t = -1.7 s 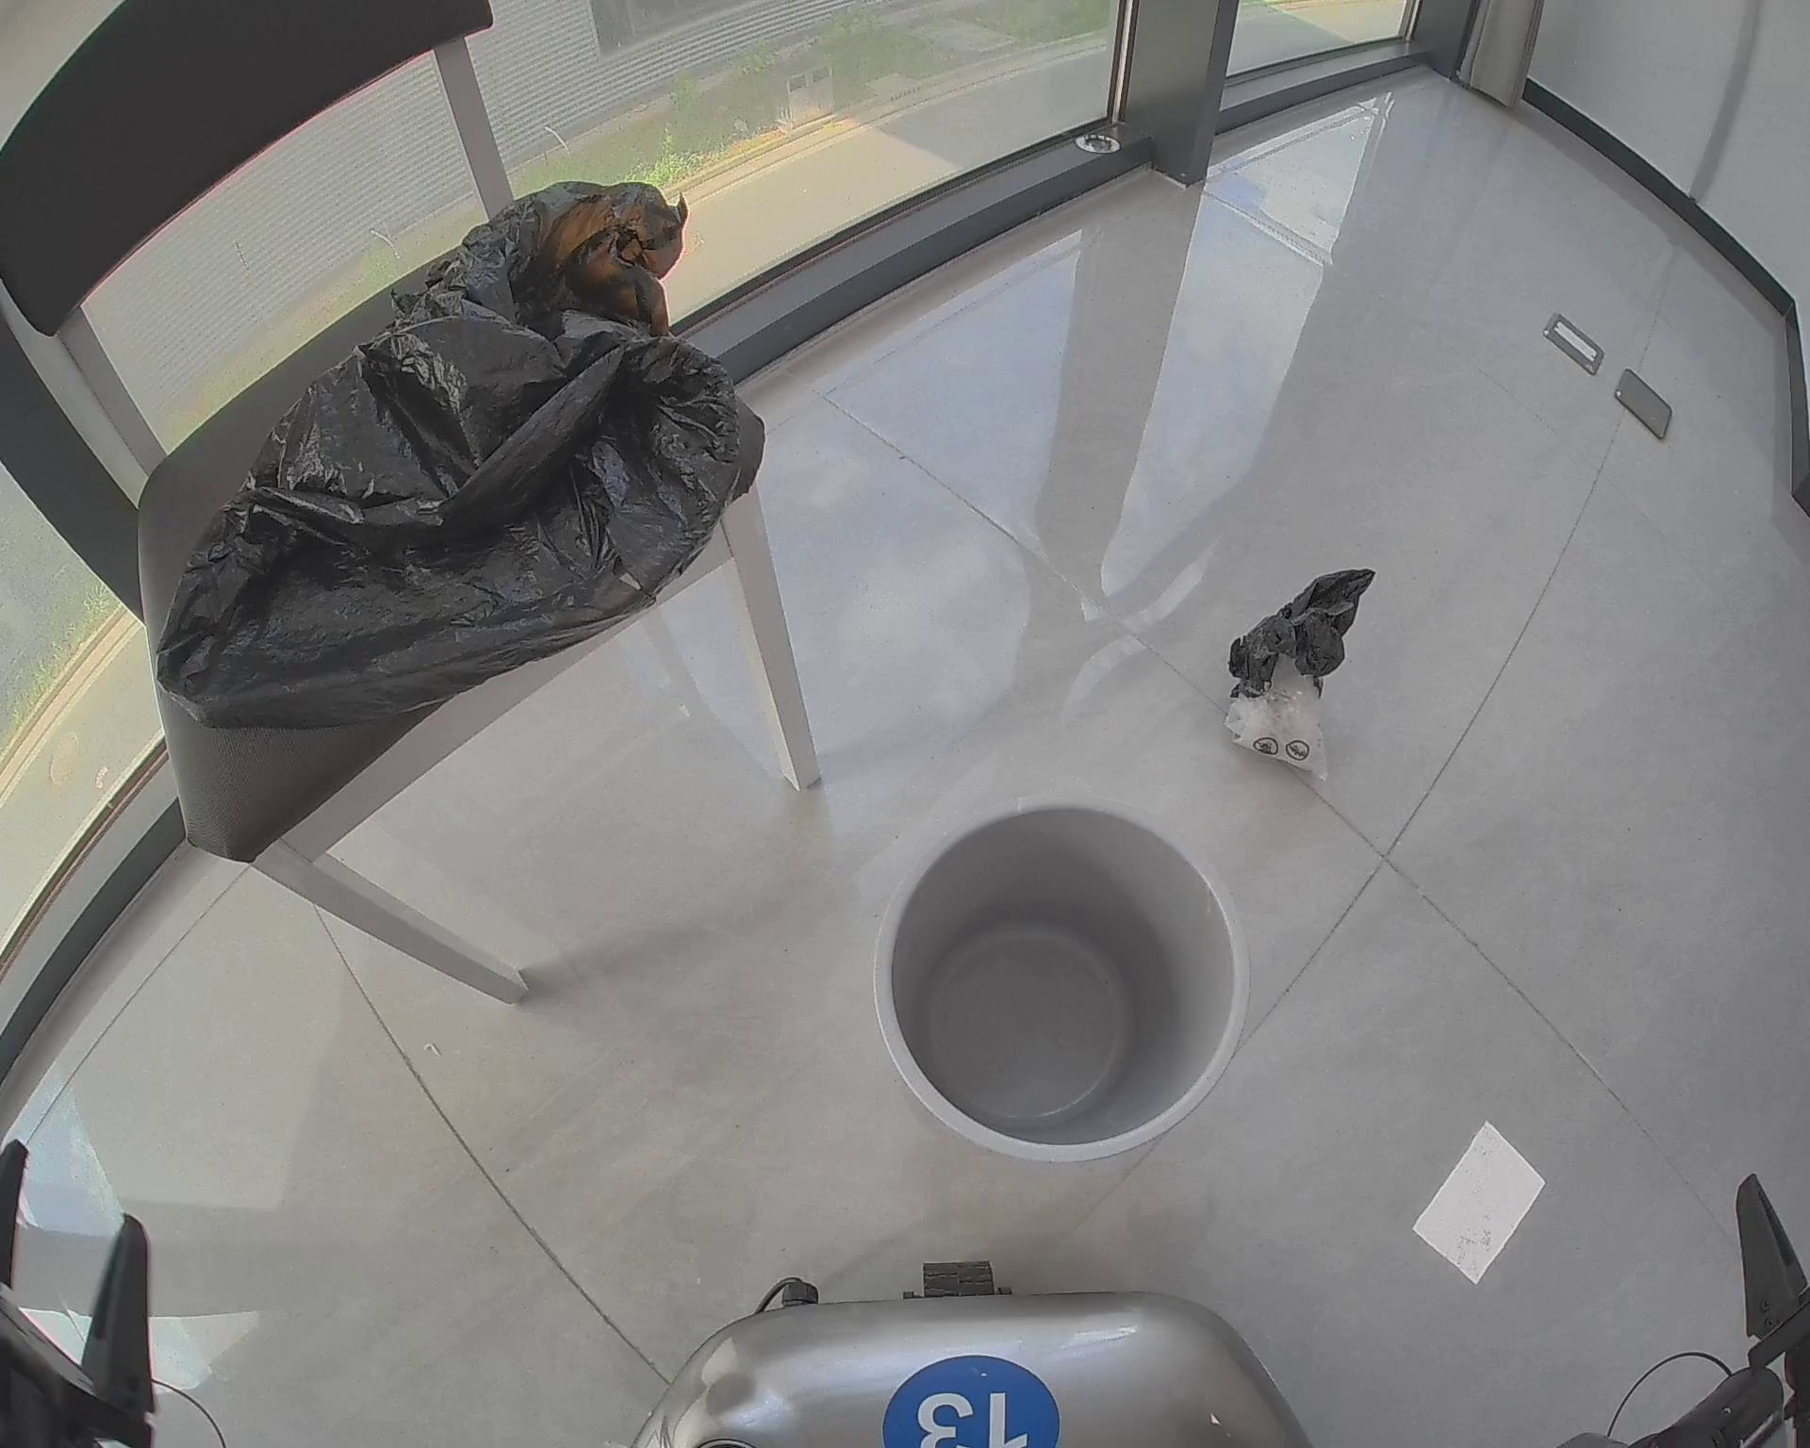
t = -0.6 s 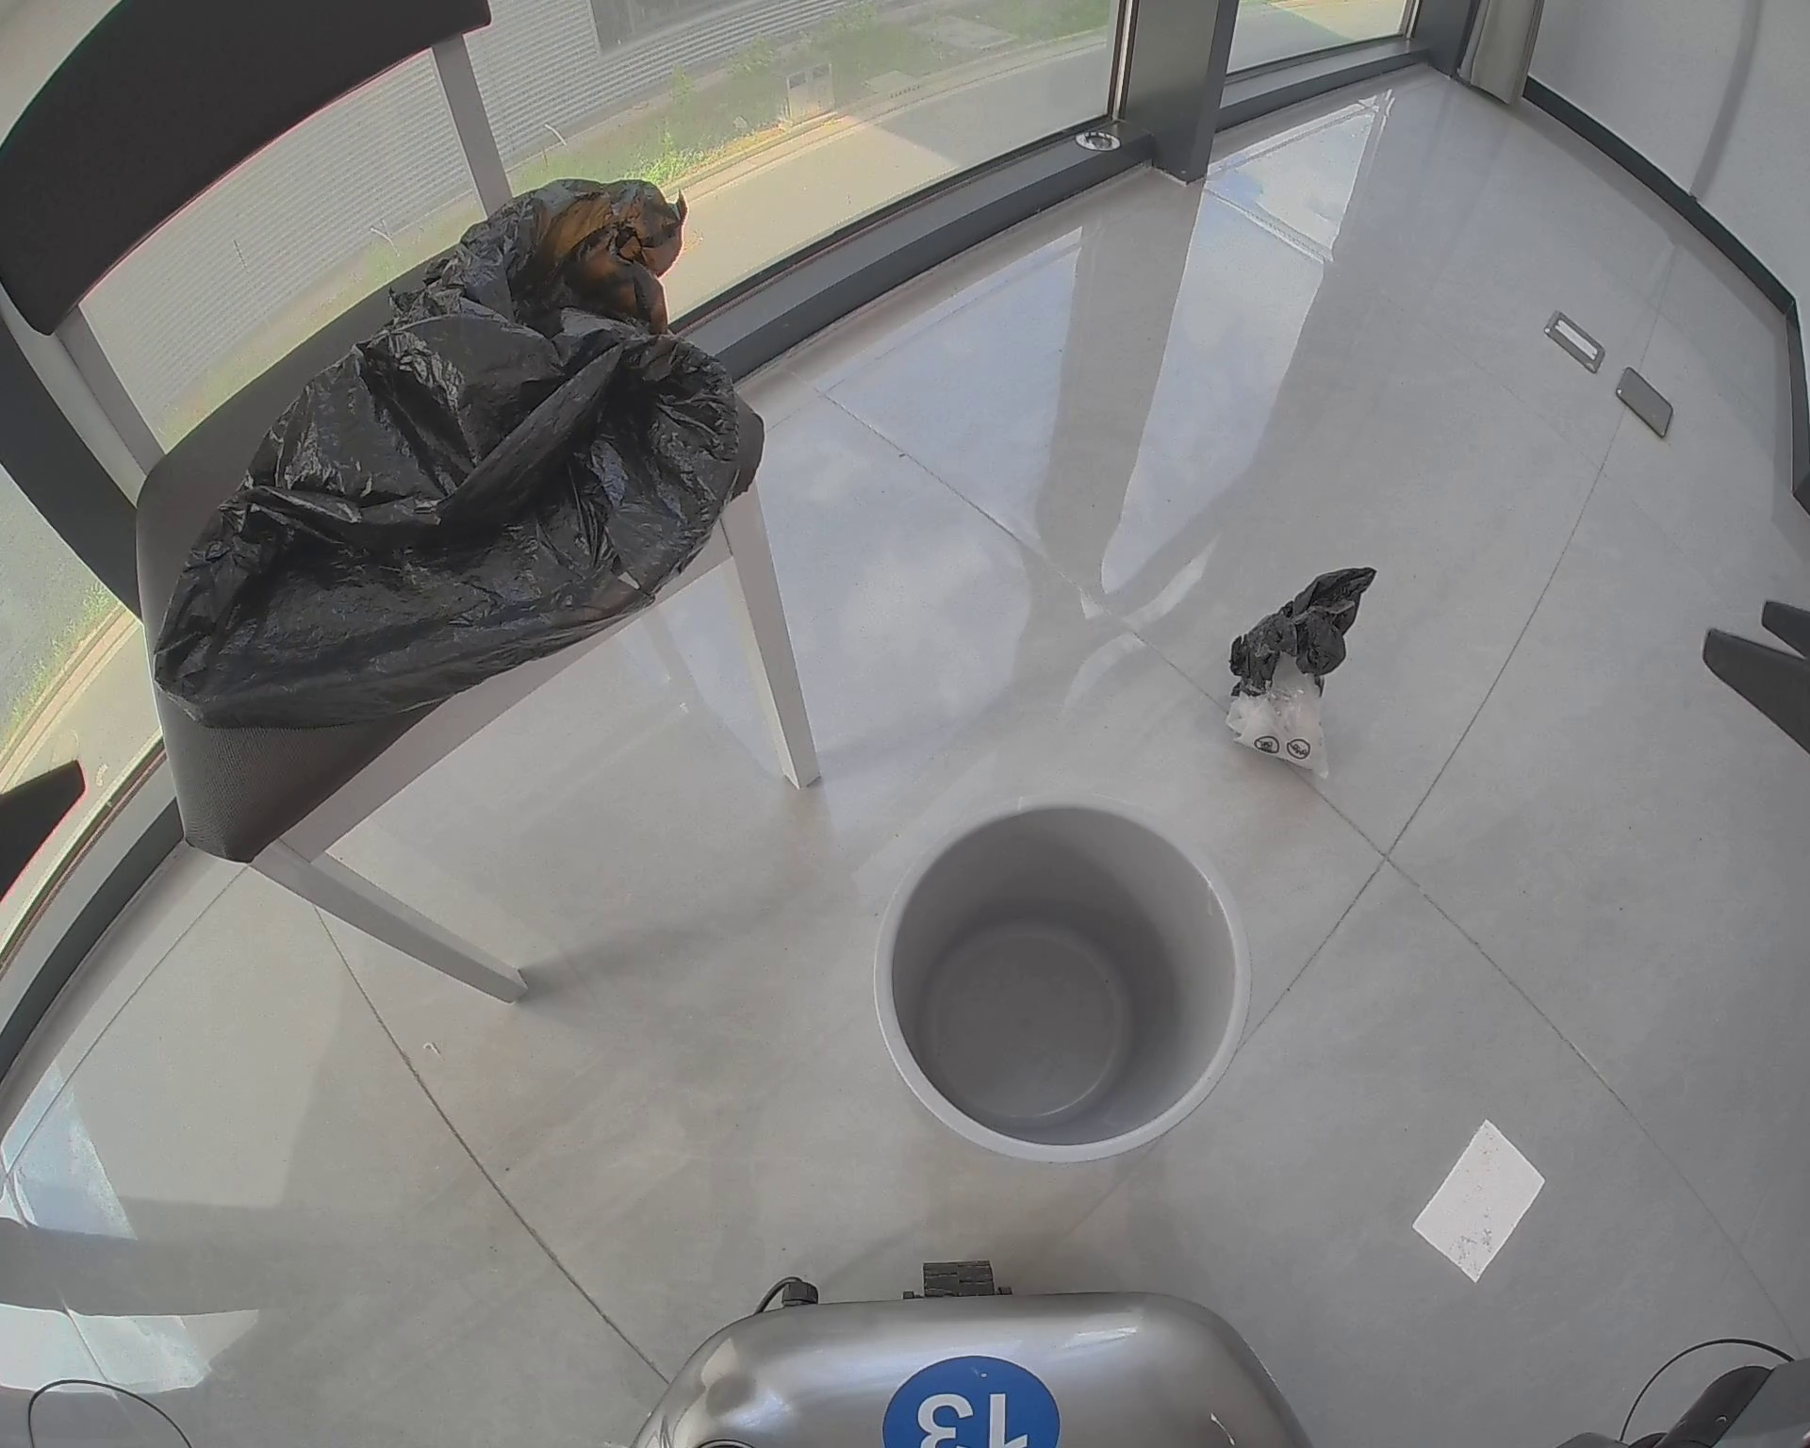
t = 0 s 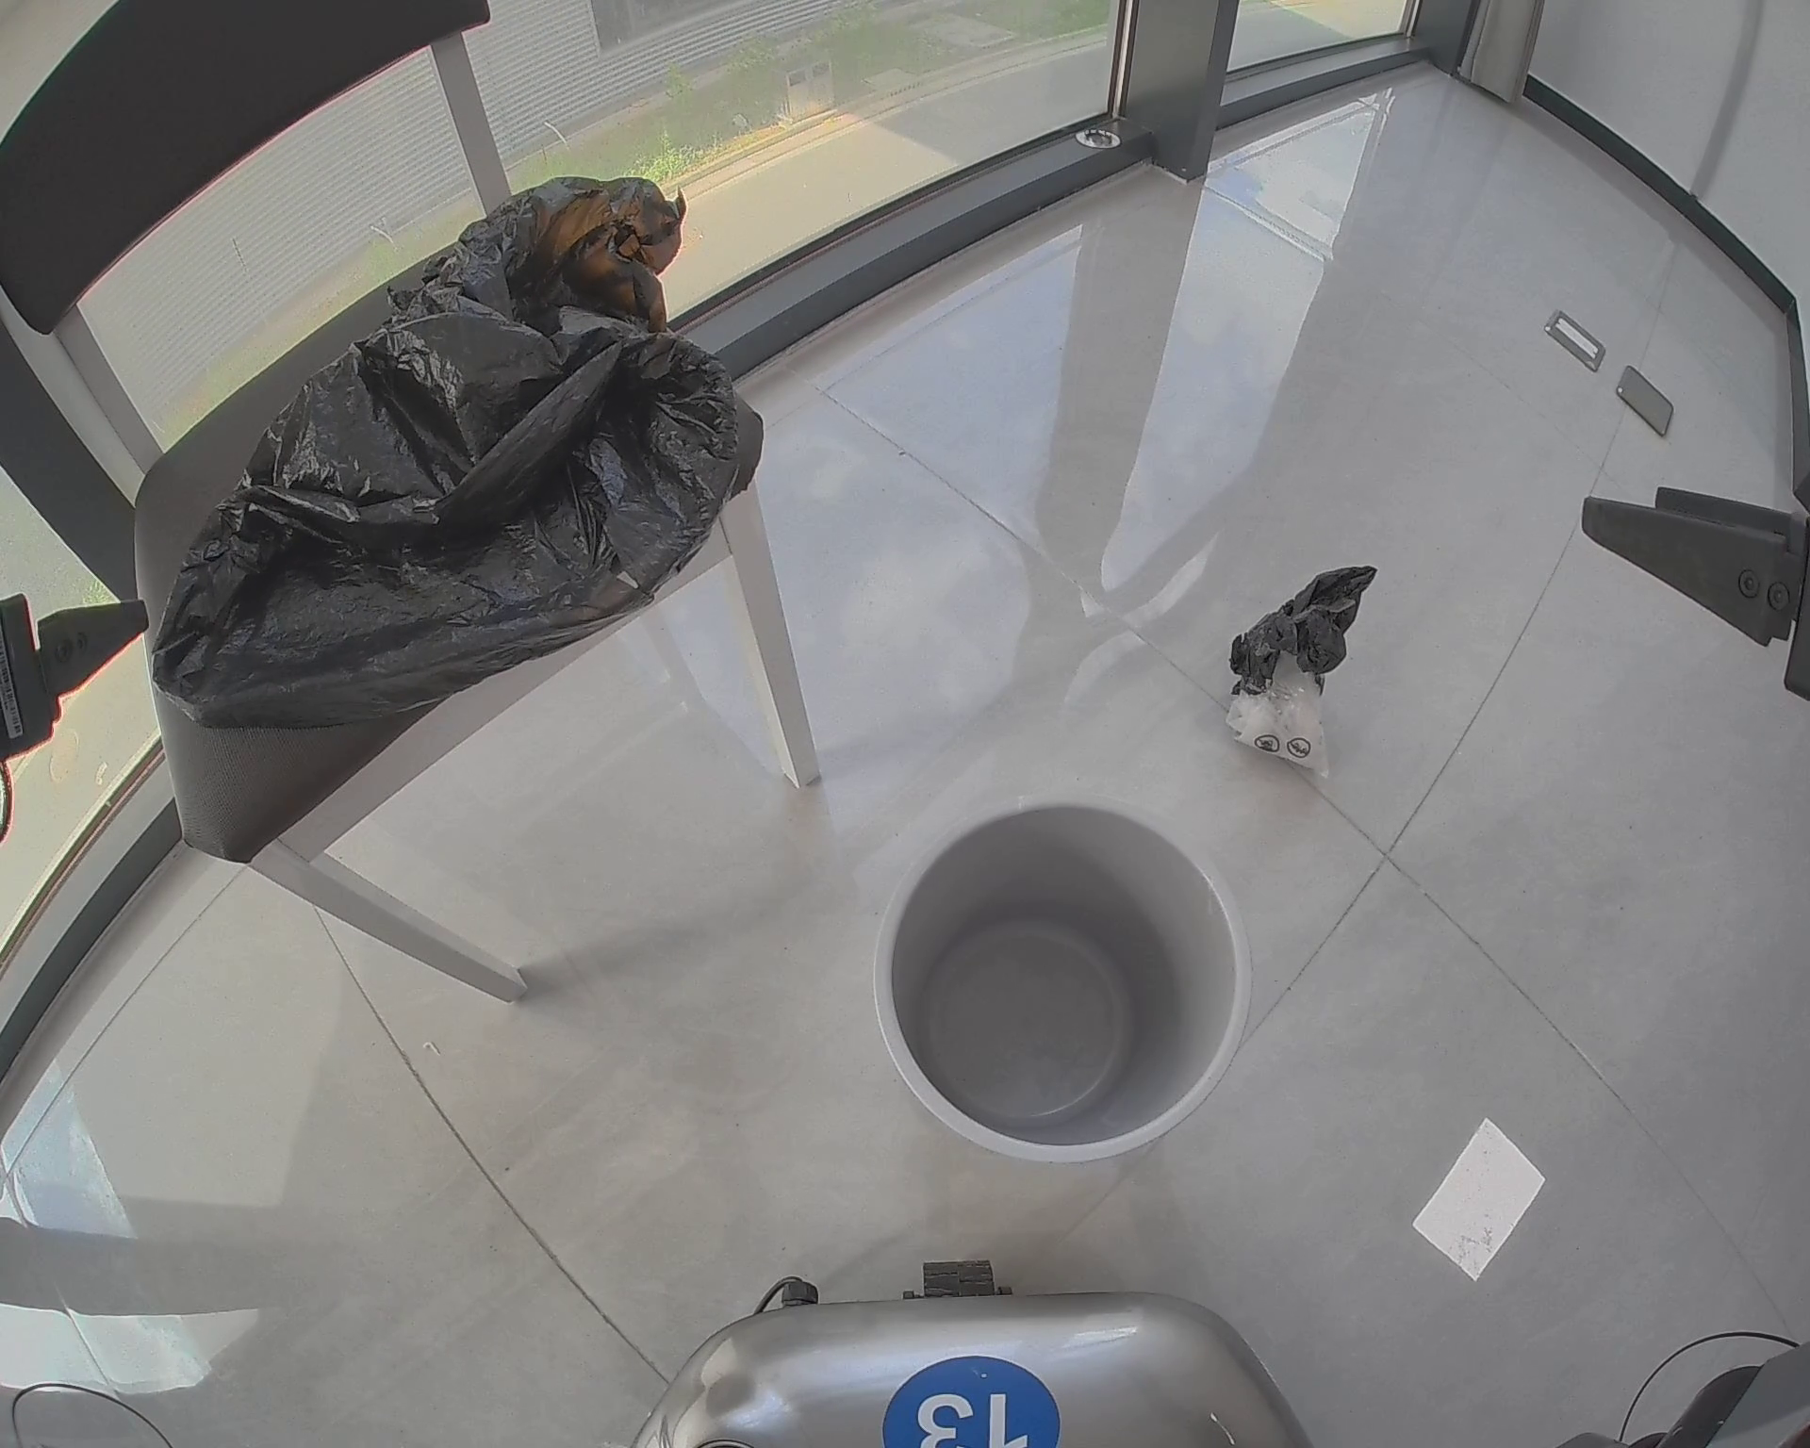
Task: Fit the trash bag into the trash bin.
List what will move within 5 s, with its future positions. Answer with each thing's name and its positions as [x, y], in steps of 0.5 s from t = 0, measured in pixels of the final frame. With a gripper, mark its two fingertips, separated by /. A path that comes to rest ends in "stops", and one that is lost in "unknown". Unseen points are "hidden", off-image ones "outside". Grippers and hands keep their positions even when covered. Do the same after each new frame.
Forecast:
black trash bag: [467, 475] [467, 475] [467, 475] [467, 475] [467, 475] [467, 475] [474, 475] [509, 475] [513, 472] [517, 469] [528, 462]
robot's left gripper: [26, 665]/[139, 619] [3, 701]/[112, 657] [27, 658]/[151, 612] [121, 613]/[255, 577] [133, 619]/[263, 585] [149, 635]/[278, 602] [199, 630]/[238, 620] [229, 608]/[236, 606] [227, 591]/[234, 588] [232, 581]/[239, 578] [242, 562]/[249, 559]
robot's right gripper: [1597, 505]/[1666, 500] [1572, 545]/[1642, 528] [1565, 524]/[1636, 511] [1542, 515]/[1617, 503] [1537, 508]/[1612, 498] [1538, 520]/[1613, 507] [1541, 513]/[1615, 499] [1502, 464]/[1585, 459] [1184, 396]/[1316, 396] [845, 371]/[988, 362] [698, 640]/[830, 599]

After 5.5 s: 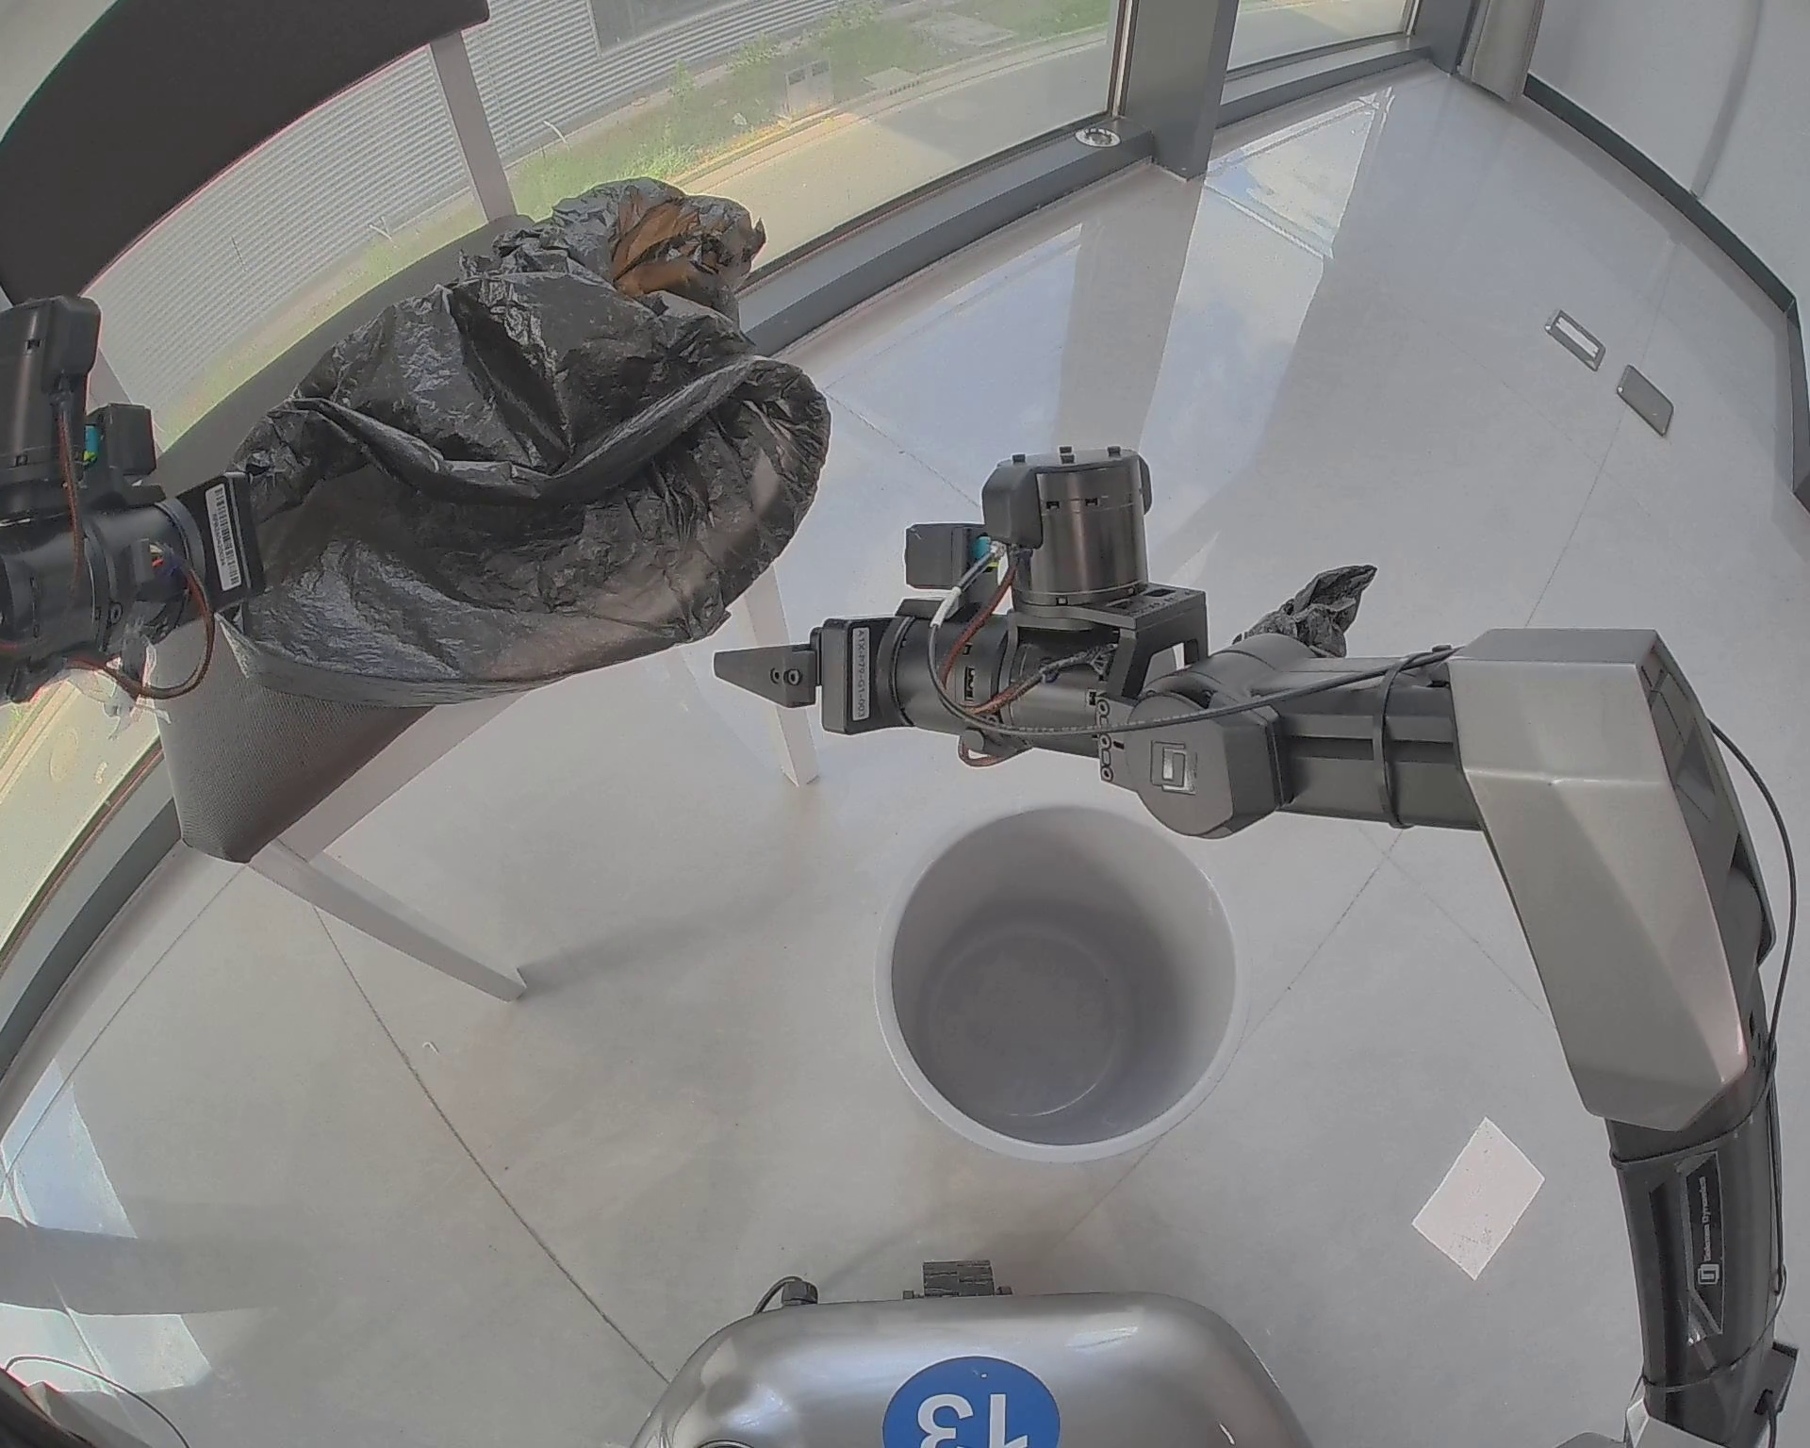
robot's left gripper: [245, 552]/[253, 549] [248, 569]/[256, 566] [247, 576]/[255, 573] [249, 566]/[256, 563] [250, 560]/[258, 557] [247, 558]/[254, 554] [248, 573]/[255, 569] [251, 563]/[258, 559] [244, 547]/[252, 544] [253, 545]/[261, 542] [270, 512]/[278, 508]
robot's right gripper: [724, 657]/[853, 647] [765, 547]/[893, 562] [767, 443]/[883, 494] [750, 447]/[855, 505] [706, 505]/[804, 552] [746, 546]/[751, 548] [739, 484]/[782, 505] [699, 527]/[806, 575] [709, 622]/[810, 664] [712, 491]/[815, 545] [761, 105]/[867, 202]

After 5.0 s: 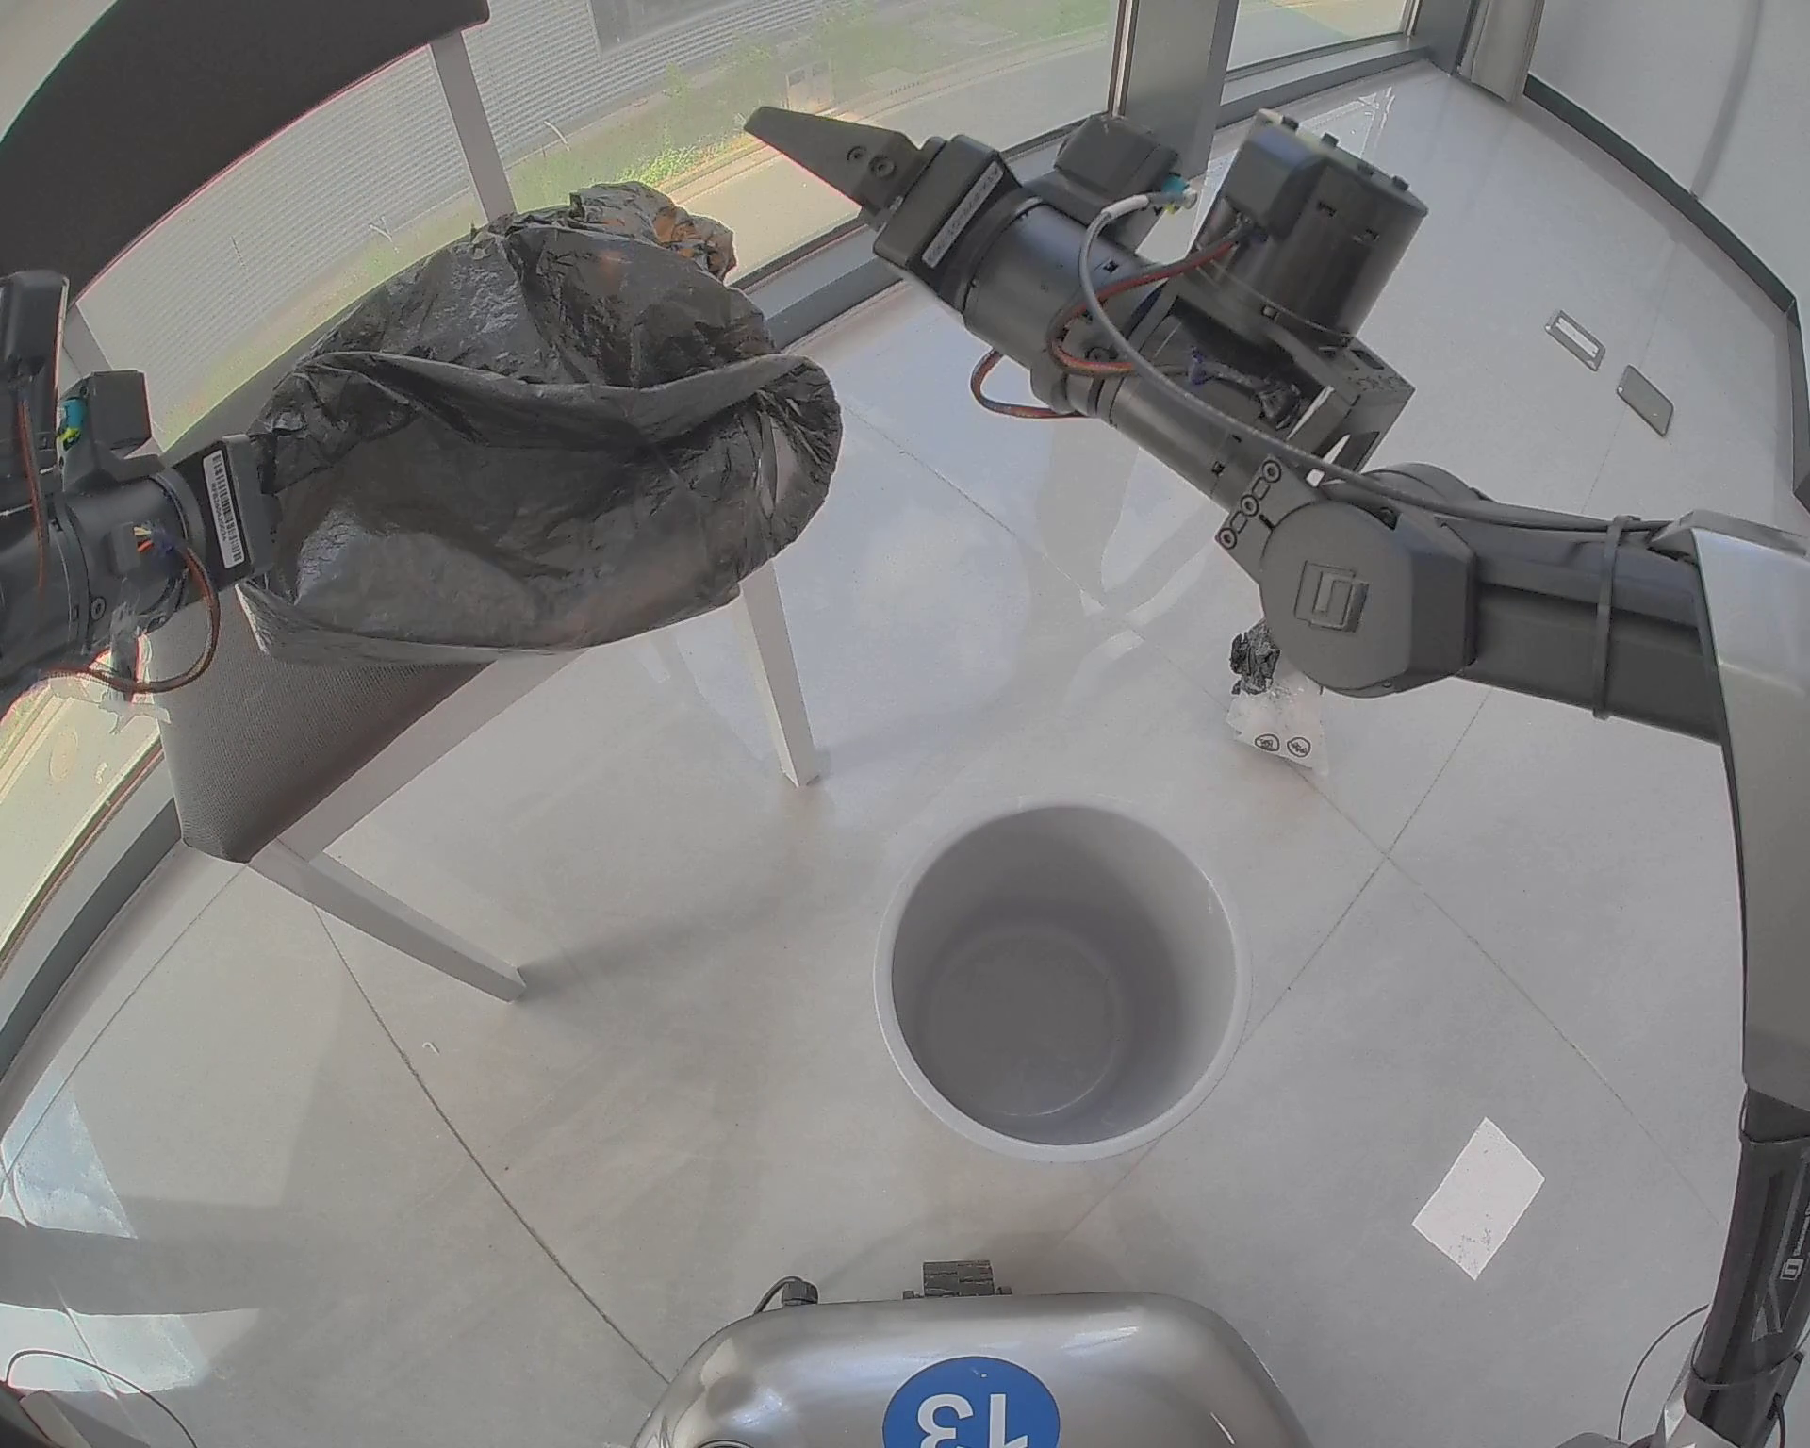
black trash bag: [546, 441] [550, 439] [551, 436] [557, 433] [563, 419] [589, 412] [634, 413] [648, 402] [651, 396] [646, 393] [591, 390]
robot's left gripper: [270, 512]/[278, 508] [272, 498]/[280, 494] [274, 480]/[282, 475] [294, 472]/[302, 469] [301, 426]/[309, 422] [389, 356]/[397, 352] [478, 256]/[488, 250] [494, 190]/[504, 182] [505, 194]/[516, 187] [514, 184]/[524, 178] [535, 163]/[546, 156]
robot's right gripper: [761, 105]/[867, 202] [732, 187]/[852, 268] [792, 397]/[916, 444] [800, 459]/[923, 498] [826, 511]/[945, 545] [831, 533]/[947, 565] [832, 547]/[948, 578] [825, 573]/[923, 594] [872, 591]/[877, 592] [859, 578]/[898, 584] [805, 576]/[924, 595]

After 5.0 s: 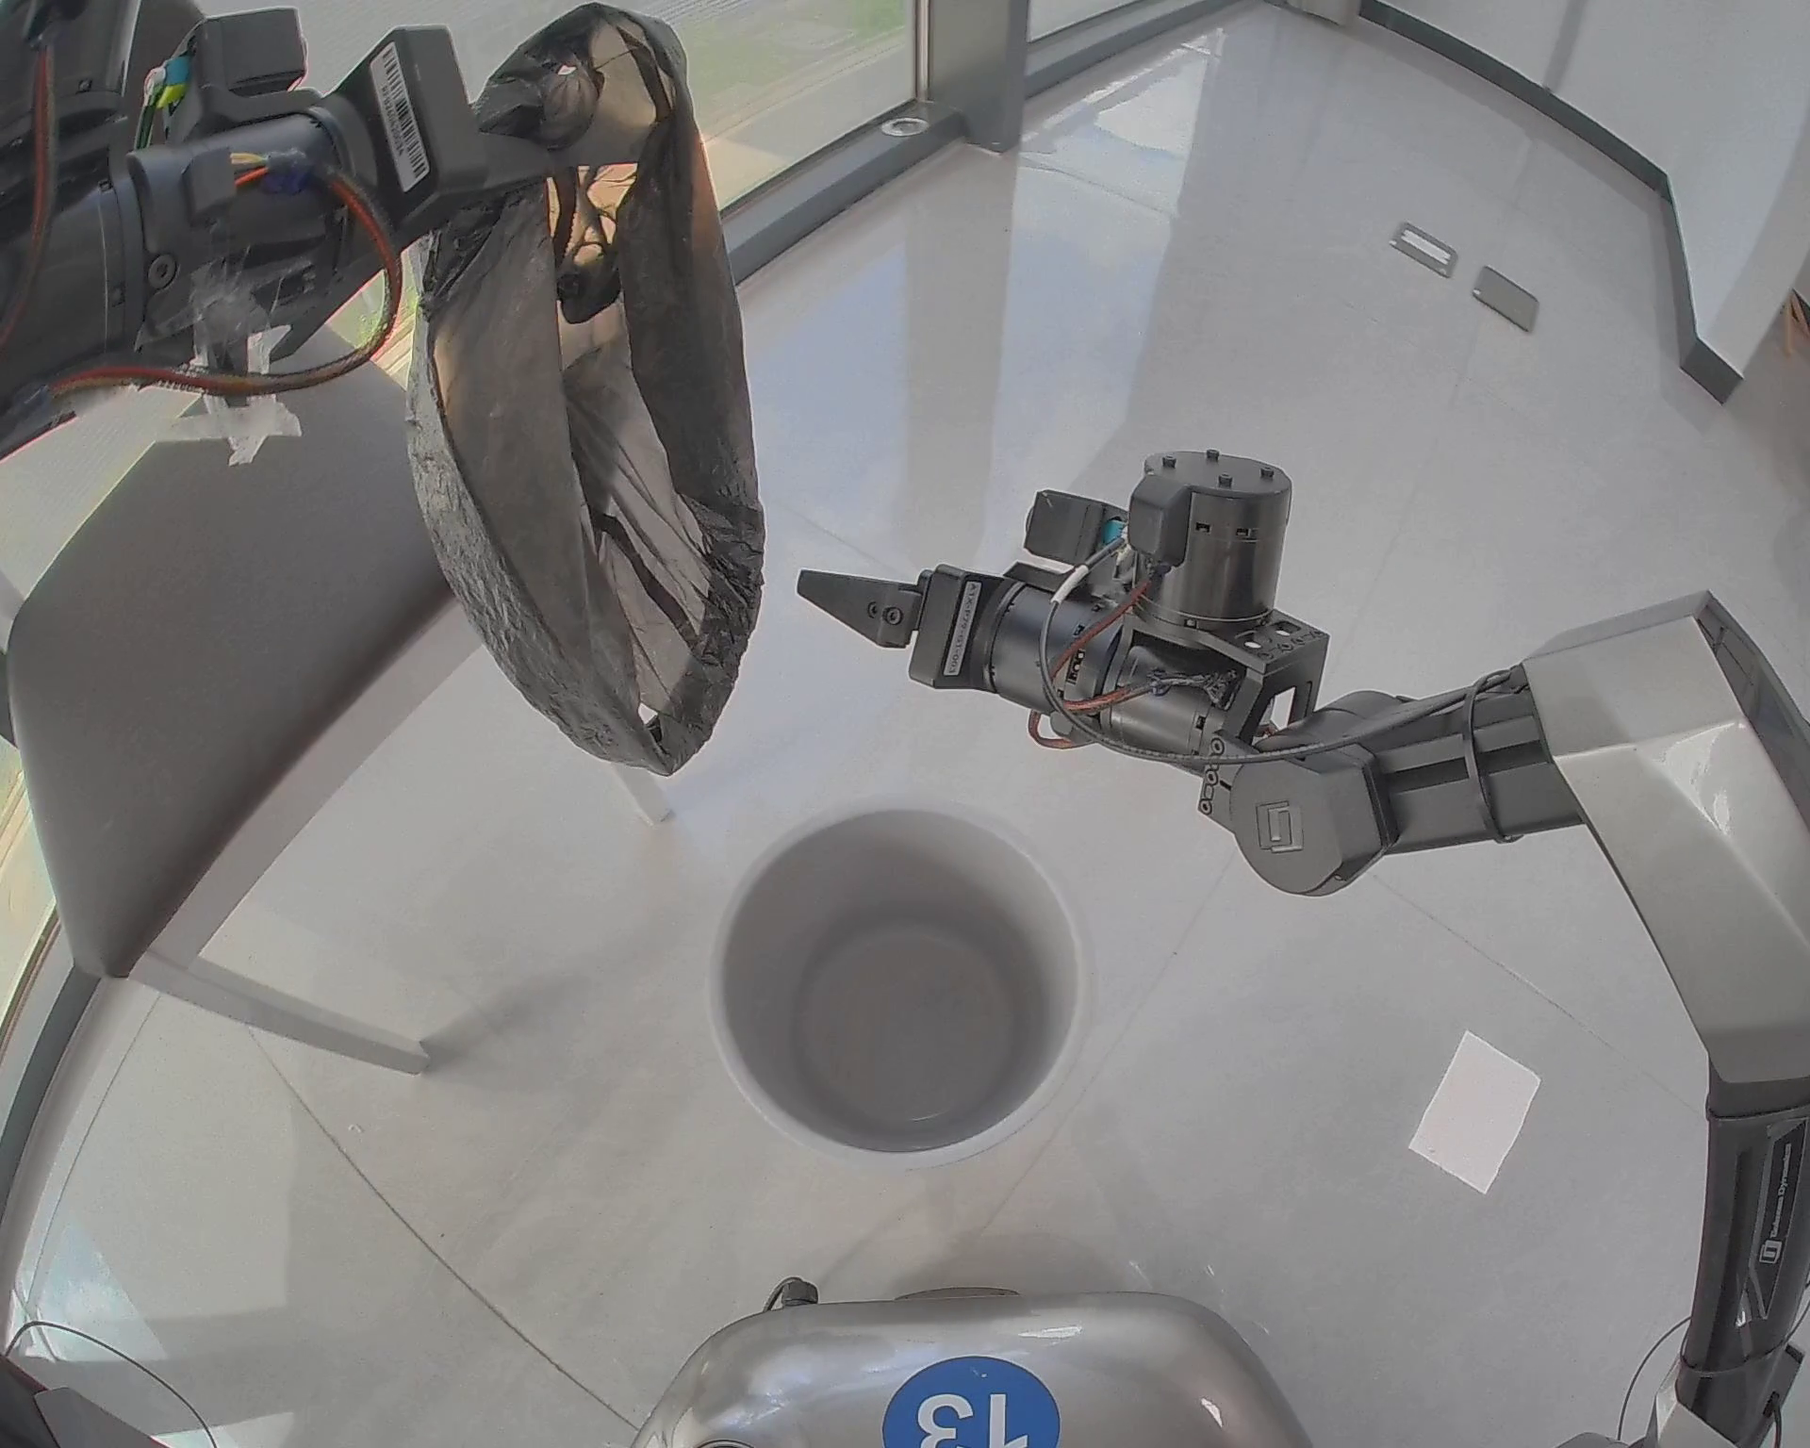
black trash bag: [591, 390] [613, 404] [635, 419] [638, 422] [642, 419] [629, 407] [616, 395] [622, 372] [652, 395] [713, 492] [865, 769]
robot's left gripper: [535, 163]/[546, 156] [502, 182]/[512, 175] [477, 191]/[487, 184] [471, 187]/[481, 179] [470, 184]/[480, 177] [473, 182]/[483, 174] [482, 148]/[492, 140] [496, 70]/[507, 60] [496, 56]/[506, 45] [556, 310]/[567, 303] [604, 741]/[617, 739]
robot's right gripper: [805, 576]/[924, 595] [759, 591]/[882, 604] [718, 548]/[847, 557] [736, 625]/[872, 614] [733, 620]/[869, 608] [713, 626]/[853, 604] [694, 644]/[834, 617] [680, 649]/[822, 620] [759, 625]/[766, 624] [830, 676]/[837, 675] [1064, 783]/[1070, 780]

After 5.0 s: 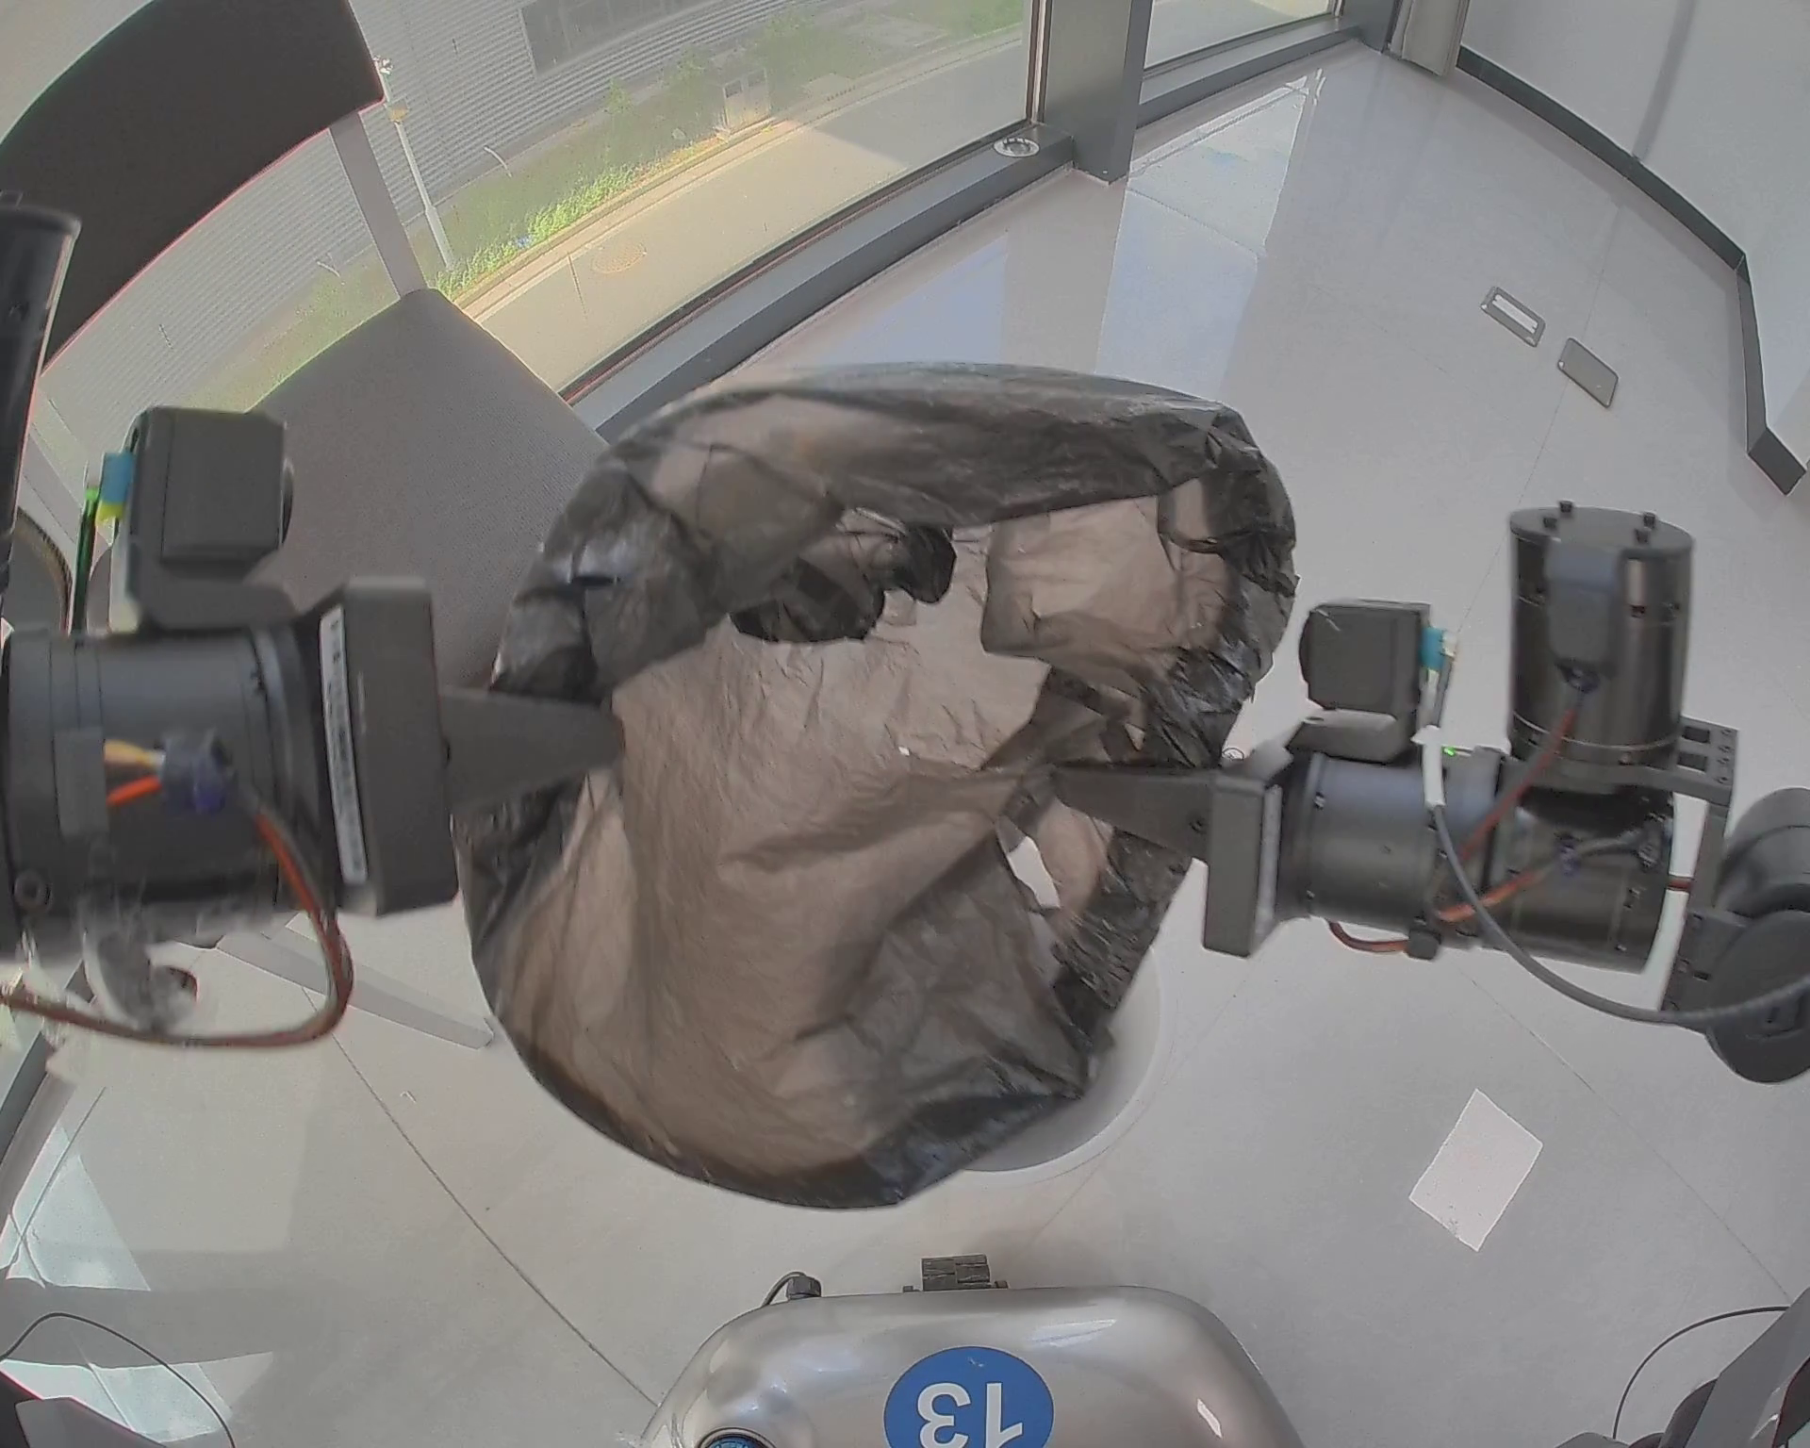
black trash bag: [865, 769] [936, 995] [930, 1063] [909, 1023] [953, 986] [985, 988] [1015, 1000] [1013, 988] [978, 943] [988, 908] [995, 893]
robot's left gripper: [604, 741]/[617, 739] [630, 1072]/[642, 1075] [656, 1093]/[668, 1095] [727, 1015]/[738, 1015] [777, 973]/[788, 972] [733, 926]/[743, 923] [871, 972]/[880, 969] [888, 996]/[897, 993] [787, 930]/[795, 927] [785, 861]/[792, 858] [798, 882]/[806, 878]
robot's right gripper: [1064, 783]/[1070, 780] [1167, 1016]/[1173, 1010] [1101, 1073]/[1107, 1067] [971, 1042]/[977, 1038] [1082, 1010]/[1087, 1007] [1119, 995]/[1124, 993] [1087, 1036]/[1093, 1033] [1154, 1018]/[1159, 1015] [1093, 971]/[1098, 968] [1141, 935]/[1146, 933] [1165, 935]/[1170, 933]

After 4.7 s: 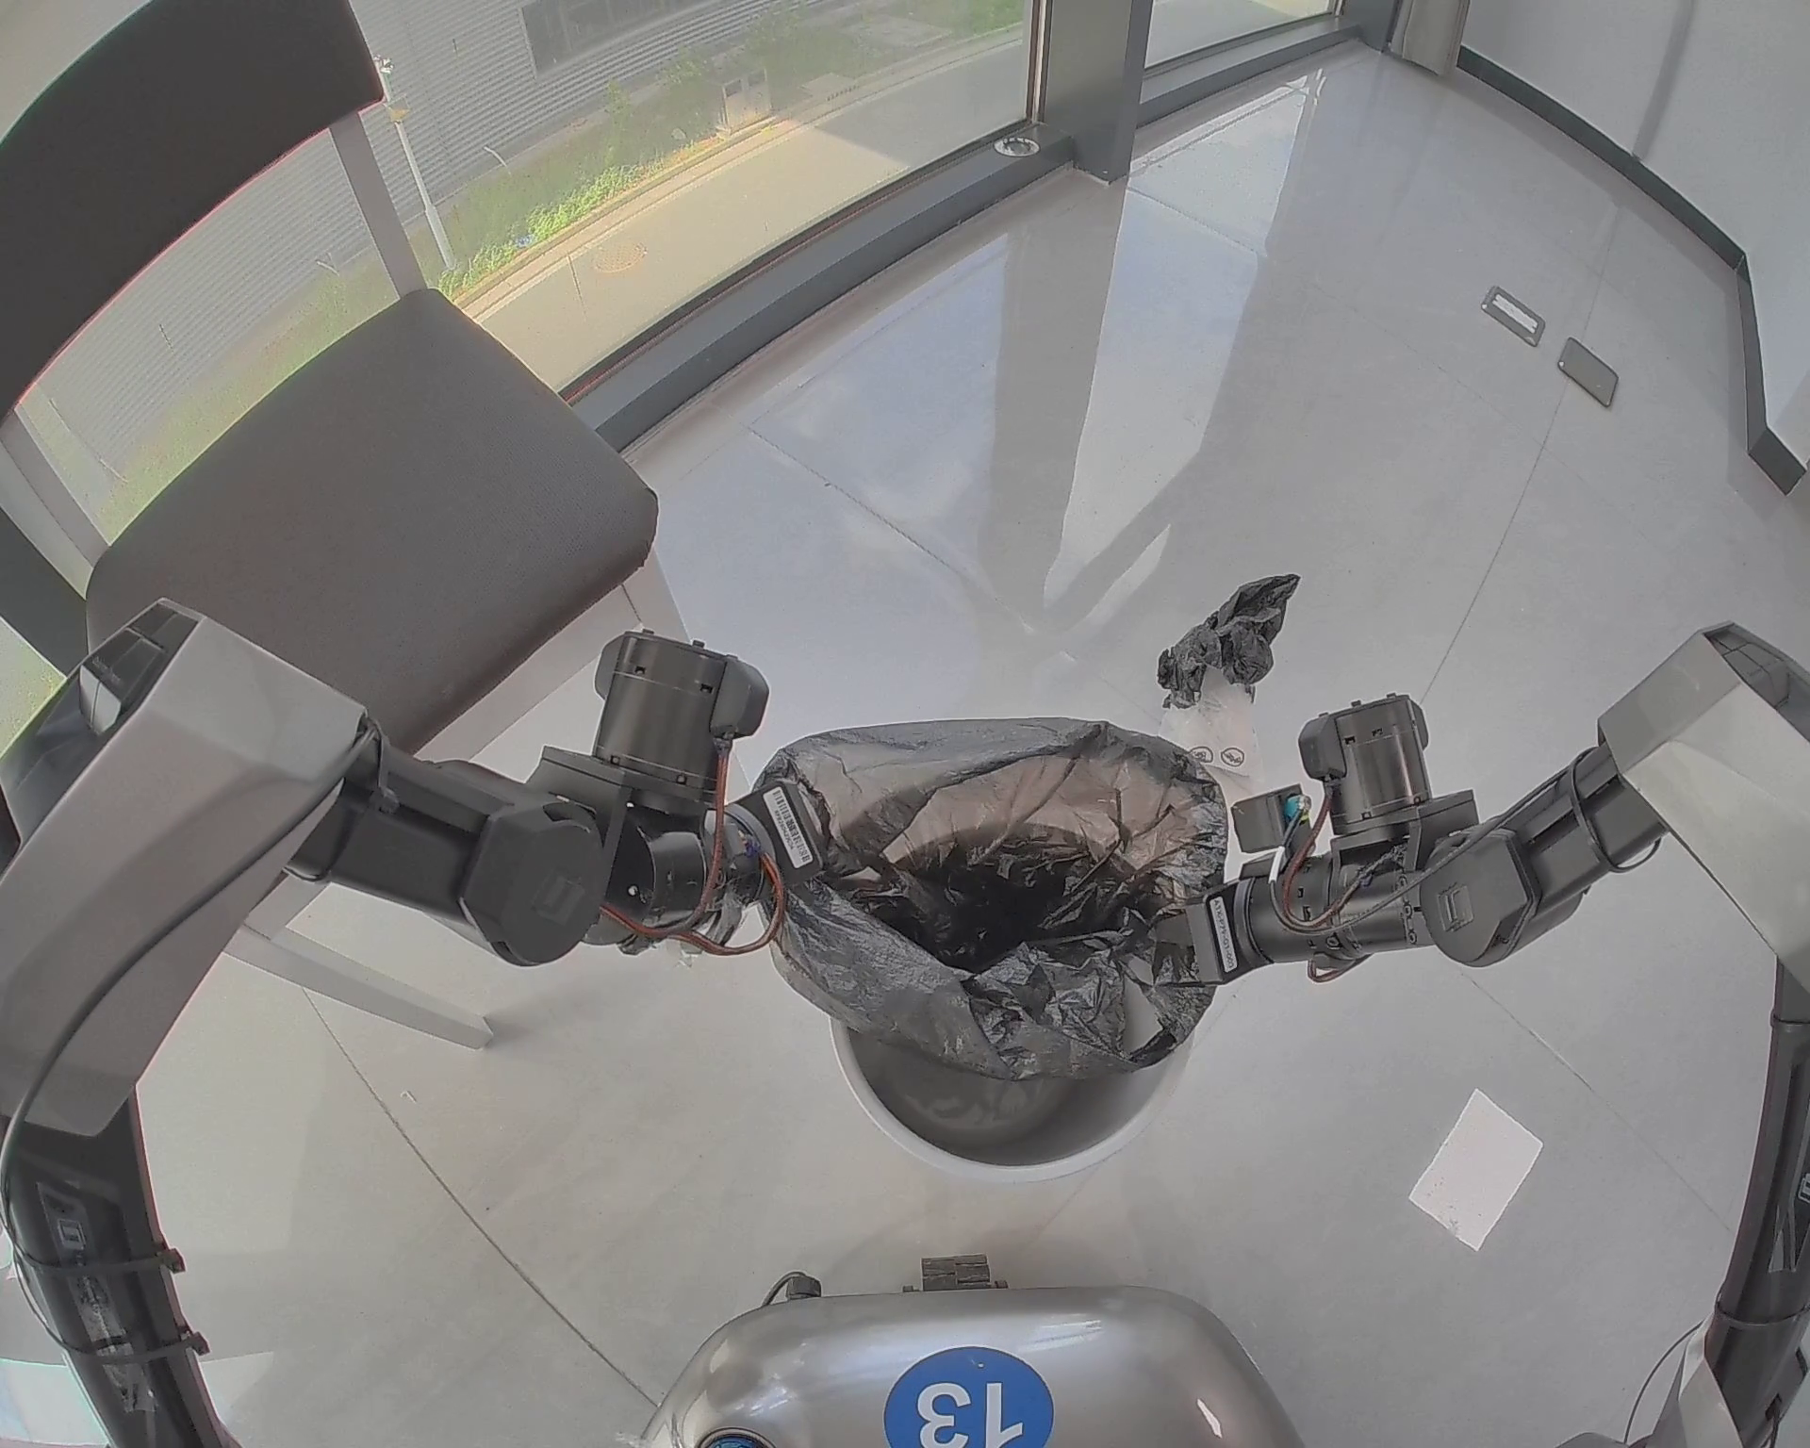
black trash bag: [993, 894] [996, 892] [1004, 898] [1010, 918] [1003, 945] [997, 971] [989, 991] [996, 1004] stops
robot's left gripper: [780, 860]/[787, 856] [799, 879]/[807, 876] [790, 890]/[797, 887] [806, 888]/[813, 885] [810, 914]/[818, 911] [789, 1020]/[797, 1017] [777, 1052]/[786, 1050] [711, 1065]/[852, 1024] [700, 947]/[853, 920] [845, 921]/[1007, 906] [915, 952]/[1067, 938]
robot's right gripper: [1162, 929]/[1167, 927] [1161, 915]/[1166, 914] [1168, 933]/[1173, 931] [1198, 953]/[1219, 944] [1157, 961]/[1254, 920] [1115, 946]/[1216, 898] [1083, 944]/[1186, 889] [1078, 937]/[1181, 884] [1083, 899]/[1189, 845] [1096, 878]/[1203, 822] [1107, 871]/[1214, 816]

